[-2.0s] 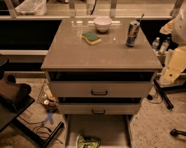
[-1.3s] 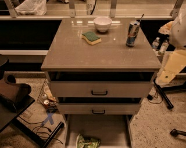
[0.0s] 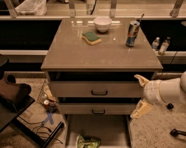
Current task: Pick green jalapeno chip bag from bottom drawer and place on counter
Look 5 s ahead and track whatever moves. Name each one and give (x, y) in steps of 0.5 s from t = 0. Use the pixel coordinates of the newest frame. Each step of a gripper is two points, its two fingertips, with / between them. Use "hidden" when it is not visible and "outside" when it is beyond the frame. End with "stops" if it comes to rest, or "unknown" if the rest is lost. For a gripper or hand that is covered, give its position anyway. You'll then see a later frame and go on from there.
white robot gripper with yellow fingers: (135, 76)/(131, 116) (133, 80)/(129, 119) (130, 96)/(127, 134) (128, 108)/(126, 145) (123, 108)/(121, 144) (117, 111)/(114, 144) (111, 120)/(110, 147) (109, 122)/(109, 147) (106, 123)/(105, 147) (100, 125)/(100, 147) (97, 126)/(96, 147)

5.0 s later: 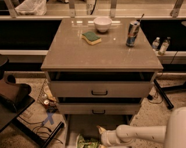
green jalapeno chip bag: (87, 143) (87, 143) (87, 143) (87, 143) (87, 143) (87, 143) (87, 143) (87, 143) (90, 142) (93, 139) (96, 136)
white robot gripper with yellow fingers: (97, 126)/(96, 147) (94, 128)/(94, 147) (91, 129)/(91, 147) (88, 129)/(88, 147) (86, 129)/(86, 147) (85, 135)/(85, 147) (84, 139)/(83, 145) (84, 141)/(83, 145) (86, 138)/(86, 142) (90, 134)/(89, 139) (93, 130)/(93, 135)

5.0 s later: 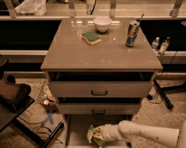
green jalapeno chip bag: (96, 136) (100, 132) (105, 128) (106, 126) (108, 117) (114, 108) (119, 95) (124, 87) (125, 81) (131, 61) (133, 51)
white robot gripper with yellow fingers: (93, 130)/(93, 135) (97, 125)/(97, 130) (102, 121)/(101, 126) (103, 118)/(102, 123) (105, 109)/(104, 115) (110, 99)/(109, 105) (115, 85)/(114, 92) (120, 78)/(119, 85) (121, 72)/(119, 79) (126, 52)/(125, 59) (127, 43)/(126, 50)

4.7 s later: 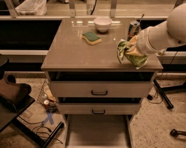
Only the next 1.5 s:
green jalapeno chip bag: (132, 54) (133, 50) (133, 49) (126, 55)
white robot gripper with yellow fingers: (127, 45)/(126, 53) (127, 42)/(126, 49) (127, 40)/(126, 48) (126, 36)/(125, 56)

